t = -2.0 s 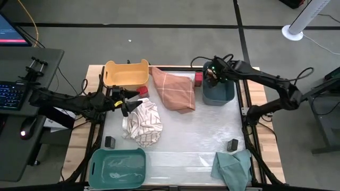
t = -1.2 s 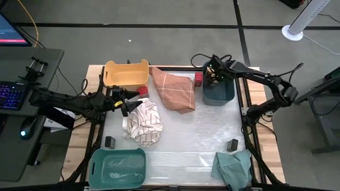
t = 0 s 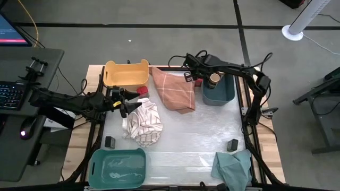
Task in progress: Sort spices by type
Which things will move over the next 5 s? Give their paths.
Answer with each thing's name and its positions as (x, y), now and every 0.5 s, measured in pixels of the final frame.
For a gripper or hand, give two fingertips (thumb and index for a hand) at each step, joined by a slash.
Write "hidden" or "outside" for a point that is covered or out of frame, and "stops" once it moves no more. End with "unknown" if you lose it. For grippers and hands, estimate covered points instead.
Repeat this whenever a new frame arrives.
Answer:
red-lidded spice container: (198, 79) hidden hidden hidden hidden (193, 84) (192, 84) (185, 80) (153, 66) (142, 65) (141, 71)
robot's left gripper: (140, 94)/(142, 103) (140, 94)/(142, 103) (140, 94)/(142, 103) (140, 94)/(142, 102) (140, 94)/(142, 103) (138, 90)/(138, 98) (133, 83)/(132, 93) (120, 75)/(119, 88) (121, 74)/(124, 87) (118, 67)/(126, 77) (122, 70)/(134, 78)
robot's right gripper: (196, 76)/(200, 75) (200, 78)/(200, 78) (195, 78)/(195, 78) (190, 77)/(190, 77) (188, 77)/(197, 74) (187, 80)/(198, 77) (188, 81)/(196, 80) (183, 72)/(190, 71) (151, 56)/(156, 55) (142, 65)/(147, 63) (141, 71)/(146, 68)

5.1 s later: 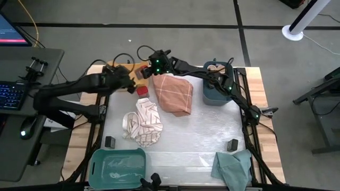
red-lidded spice container: (141, 72) (142, 76) (140, 78) (138, 79) (138, 79) (138, 79) (138, 79) (139, 79) stops
teal green plastic bin: (117, 169) (117, 169) (117, 169) (117, 169) (117, 169) (117, 167) (117, 165) (117, 165) (117, 164) (117, 162) (116, 161)
robot's left gripper: (122, 69)/(133, 77) (123, 71)/(133, 79) (120, 67)/(131, 74) (126, 71)/(136, 74) (131, 73)/(137, 77) (132, 71)/(139, 76) (131, 71)/(140, 73) (128, 77)/(138, 75) (133, 78)/(142, 74) stops
robot's right gripper: (141, 71)/(146, 69) (139, 70)/(145, 67) (138, 62)/(145, 60) (145, 51)/(149, 50) (146, 53)/(151, 52) (146, 51)/(151, 51) (146, 48)/(151, 49) (149, 45)/(154, 45) stops

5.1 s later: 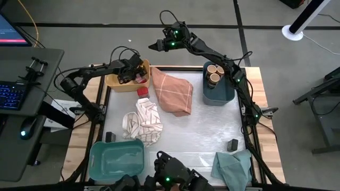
red-lidded spice container: (141, 78) (142, 77) (143, 76) (143, 76) (144, 76) (145, 76) (146, 76) (148, 75) (145, 77) (142, 78) (140, 79)
teal green plastic bin: (116, 161) (117, 159) (117, 158) (117, 158) (117, 157) (118, 157) (118, 156) (119, 154) stops
robot's left gripper: (132, 79)/(141, 76) (133, 77)/(142, 73) (138, 78)/(146, 73) (138, 78)/(143, 76) (138, 73)/(140, 73) (138, 77)/(144, 76) (142, 75)/(144, 75) (146, 72)/(146, 72) (146, 76)/(146, 76) (138, 71)/(138, 71) (135, 72)/(140, 72)

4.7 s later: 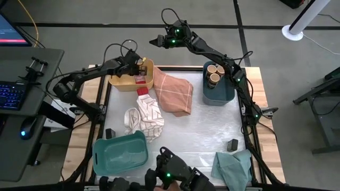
operator's hand: (155, 188)/(173, 181) (160, 186)/(178, 177) (163, 184)/(181, 175) (163, 183)/(181, 175) (163, 183)/(181, 175) outside outside outside outside outside outside
robot's left gripper: (137, 71)/(138, 71) (133, 73)/(140, 74) (134, 74)/(143, 72) (135, 76)/(144, 74) (132, 80)/(141, 80) (133, 78)/(140, 78) (128, 58)/(136, 61) (132, 62)/(137, 70) (141, 61)/(144, 70) (140, 61)/(144, 70) (138, 61)/(142, 70)
robot's right gripper: (149, 42)/(154, 43) (153, 43)/(158, 44) (155, 42)/(159, 43) (155, 42)/(159, 43) (155, 42)/(159, 43) (155, 42)/(159, 43) (152, 35)/(154, 36) (142, 65)/(146, 63) (141, 65)/(146, 63) (142, 64)/(147, 62) (143, 60)/(149, 59)

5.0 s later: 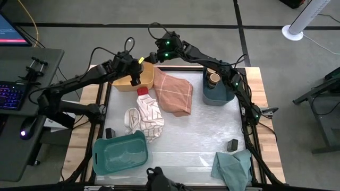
red-lidded spice container: hidden hidden hidden hidden hidden hidden hidden hidden (147, 55) (143, 55) (138, 55)
robot's left gripper: (138, 61)/(142, 70) (139, 61)/(142, 71) (141, 62)/(144, 71) (139, 62)/(142, 72) (141, 59)/(144, 69) (143, 60)/(147, 69) (143, 57)/(147, 68) (142, 56)/(147, 67) (136, 58)/(141, 72) (124, 57)/(132, 65) (123, 55)/(130, 62)
robot's right gripper: (143, 60)/(149, 59) (142, 64)/(148, 61) (140, 66)/(146, 63) (141, 65)/(147, 63) (140, 66)/(146, 63) (139, 68)/(144, 65) (140, 65)/(143, 63) (140, 64)/(144, 63) (144, 58)/(148, 57) (147, 56)/(149, 53) (140, 56)/(141, 51)

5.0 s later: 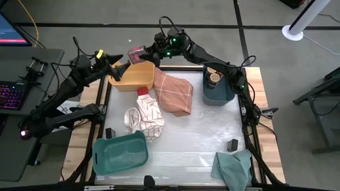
red-lidded spice container: (138, 55) (133, 62) (131, 60) (131, 58) (124, 56) hidden hidden (124, 74) stops
robot's left gripper: (123, 55)/(130, 62) (130, 54)/(134, 66) (134, 57)/(136, 67) (133, 57)/(134, 63) (122, 63)/(127, 65) (119, 72)/(125, 73) (119, 71)/(127, 71) (118, 65)/(129, 65) (134, 65)/(141, 70) (142, 86)/(145, 93) (144, 90)/(144, 90)
robot's right gripper: (140, 56)/(141, 51) (137, 64)/(136, 59) (136, 64)/(135, 58) (137, 62)/(136, 55) (154, 51)/(157, 45) (157, 56)/(161, 50) (158, 57)/(163, 51) (157, 59)/(162, 52) (159, 60)/(164, 54) stops

